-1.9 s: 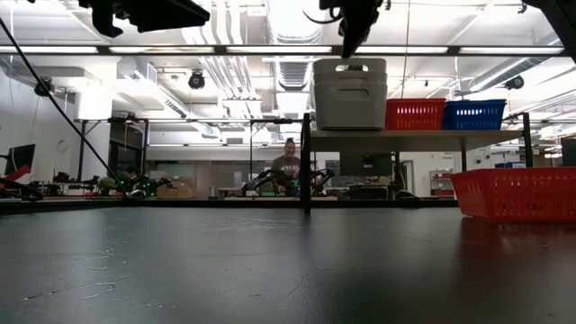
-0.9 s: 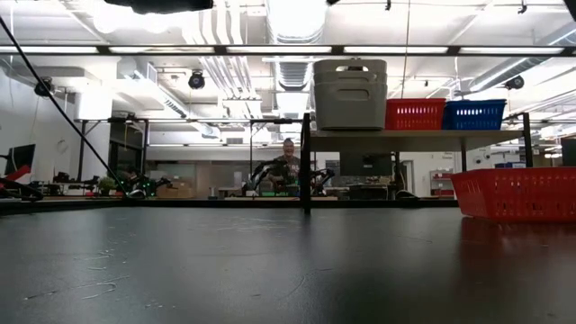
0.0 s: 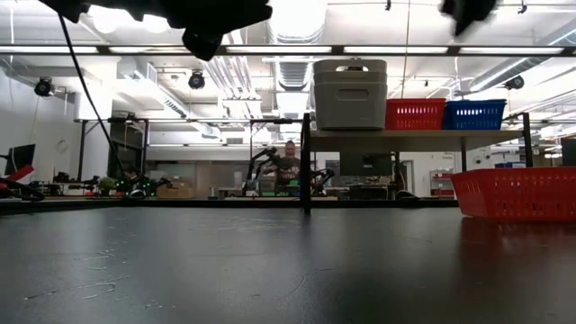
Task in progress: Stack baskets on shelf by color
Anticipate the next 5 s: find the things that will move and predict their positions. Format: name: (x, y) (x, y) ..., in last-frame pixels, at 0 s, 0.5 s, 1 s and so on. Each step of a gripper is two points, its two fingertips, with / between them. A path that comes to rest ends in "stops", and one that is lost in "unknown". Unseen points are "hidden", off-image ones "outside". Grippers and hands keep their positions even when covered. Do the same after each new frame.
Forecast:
red plastic basket: (522, 193) (522, 193) (522, 193) (519, 193) (504, 191) (490, 188) (450, 126) (411, 64) (372, 2) (399, 29) (415, 61)
left gripper: (268, 17)/(273, 9) (273, 14)/(277, 6) (274, 13)/(278, 6) (271, 5)/(275, 0) outside outside outside outside outside (221, 0)/(225, 0) outside
right gripper: (456, 37)/(442, 12) (484, 132)/(468, 128) (461, 156)/(444, 153) (458, 172)/(443, 172) (452, 185)/(441, 184) (445, 199)/(439, 197) outside outside outside (436, 32)/(433, 30) (440, 52)/(436, 50)

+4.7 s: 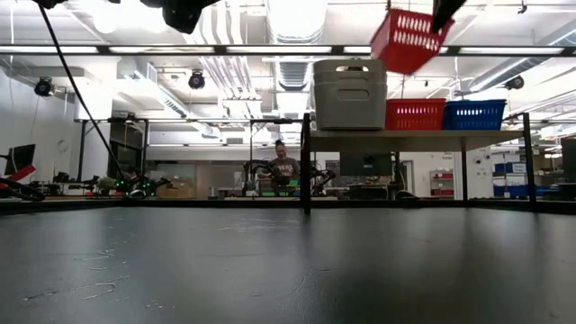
red plastic basket: (410, 40) (419, 75) (415, 92) (415, 100) (416, 108) stops
right gripper: (436, 32)/(433, 30) (442, 65)/(437, 64) (432, 86)/(428, 85) (429, 79)/(425, 77) (425, 72)/(422, 70) (406, 48)/(402, 45) (396, 41)/(392, 38) (399, 54)/(395, 50) stops

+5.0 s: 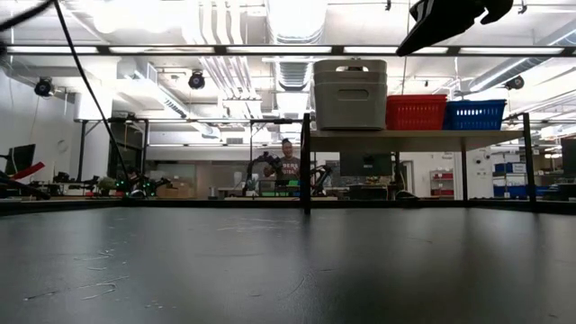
blue plastic basket: hidden (117, 140) (210, 154) (202, 189) (200, 193) (200, 193) (200, 193) (199, 184) (195, 171) (186, 193) (186, 193)
left gripper: outside (128, 107)/(135, 100) (221, 139)/(227, 133) (214, 175)/(226, 169) (221, 123)/(234, 119) (232, 57)/(237, 53) (208, 50)/(213, 46) (204, 46)/(210, 42) (204, 44)/(209, 40) (205, 41)/(209, 36) (207, 37)/(211, 32)
right gripper: (400, 57)/(396, 52) (401, 60)/(397, 55) (396, 73)/(391, 69) (373, 84)/(367, 79) (331, 87)/(318, 84) (293, 105)/(272, 103) (273, 157)/(255, 153) (263, 172)/(250, 169) (257, 184)/(250, 179) (255, 162)/(245, 158) (256, 164)/(239, 158)

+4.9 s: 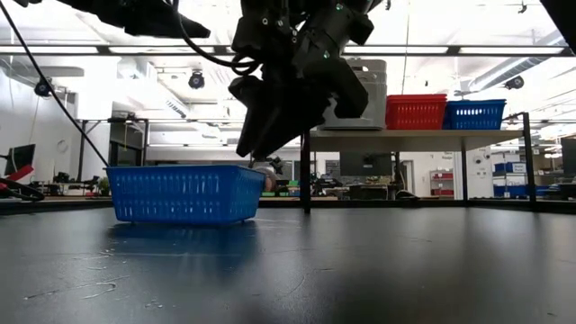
blue plastic basket: (186, 193) (189, 193) (227, 193) (265, 116) (337, 18) (386, 13) (450, 30) (484, 45) (463, 53) (443, 43) (442, 56)
left gripper: (206, 38)/(211, 32) (210, 34)/(214, 28) (211, 25)/(215, 19) (212, 17)/(216, 11) (212, 12)/(217, 5) (212, 13)/(217, 6) (213, 12)/(217, 6) (212, 6)/(216, 2) (205, 0)/(210, 0) stops
right gripper: (257, 160)/(240, 156) (249, 179)/(234, 168) (240, 176)/(234, 171) (285, 77)/(278, 73) outside outside outside (495, 14)/(490, 11) (468, 26)/(463, 22) (449, 16)/(444, 13) (445, 32)/(441, 29)

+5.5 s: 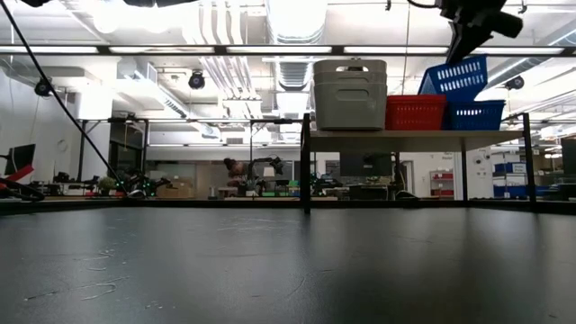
blue plastic basket: (455, 83) (459, 86) (463, 88) (467, 91) (469, 100) (471, 109) stops
left gripper: (203, 0)/(208, 0) (203, 0)/(208, 0) (203, 0)/(208, 0) (203, 0)/(208, 0) (202, 0)/(207, 0) (201, 0)/(206, 0) (166, 2)/(172, 0) (137, 10)/(142, 6) (128, 25)/(133, 19) (119, 40)/(123, 33) (120, 44)/(125, 37)
right gripper: (452, 67)/(447, 63) (452, 65)/(448, 61) (453, 63)/(449, 59) (454, 61)/(449, 57) (455, 66)/(450, 62) (456, 70)/(452, 67) (434, 48)/(430, 44) (423, 34)/(420, 29) (438, 43)/(435, 37) (453, 52)/(450, 46) (449, 56)/(446, 50)

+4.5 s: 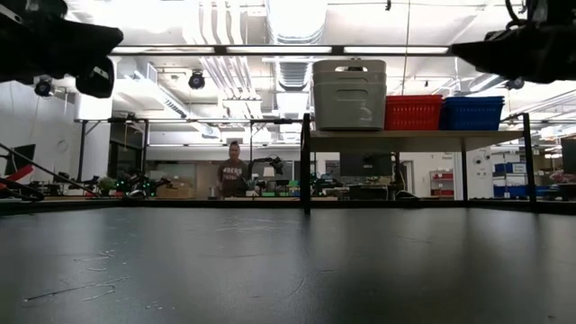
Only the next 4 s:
right gripper: (453, 52)/(450, 46) (449, 56)/(446, 50) (445, 59)/(443, 54) stops

